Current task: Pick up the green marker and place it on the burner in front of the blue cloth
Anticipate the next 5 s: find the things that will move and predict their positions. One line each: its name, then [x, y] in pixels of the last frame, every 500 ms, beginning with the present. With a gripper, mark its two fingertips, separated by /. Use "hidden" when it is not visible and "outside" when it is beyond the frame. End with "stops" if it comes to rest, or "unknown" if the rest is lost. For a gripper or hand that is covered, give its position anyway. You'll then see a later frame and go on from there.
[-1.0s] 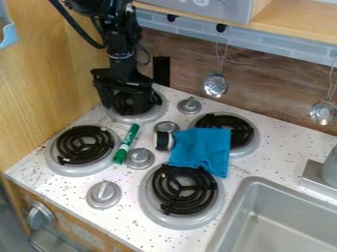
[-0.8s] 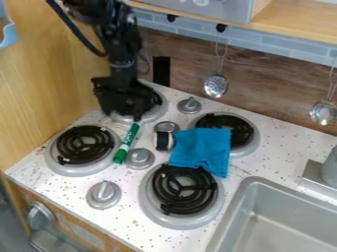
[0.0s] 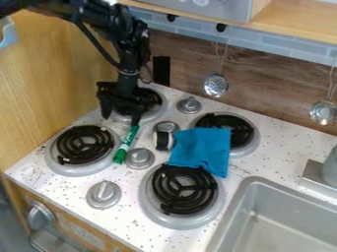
green marker: [128, 142] [128, 142] [128, 142] [128, 142] [128, 142] [128, 142] [120, 150] [96, 147] [77, 147] [97, 158] [137, 169]
black robot gripper: [105, 118]/[134, 126] [118, 123]/[145, 131] [123, 124]/[150, 132] [126, 122]/[152, 131] [128, 123]/[153, 130] [125, 131]/[144, 137] [121, 142]/[133, 147] [100, 138]/[113, 143] [85, 136]/[99, 142] [104, 147]/[119, 153] [143, 158]/[157, 165]

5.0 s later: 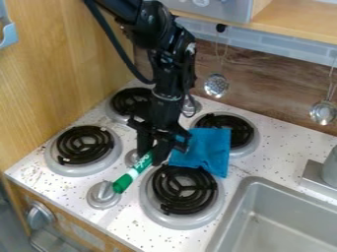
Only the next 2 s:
green marker: [137, 169] [163, 176] [190, 184] [195, 182] [181, 181]
blue cloth: [201, 150] [201, 150] [206, 150] [206, 146] [199, 144]
black robot gripper: [143, 158]/[157, 165] [168, 165]/[181, 172] [194, 170]/[208, 178] [195, 165]/[210, 171] [168, 146]/[190, 144]

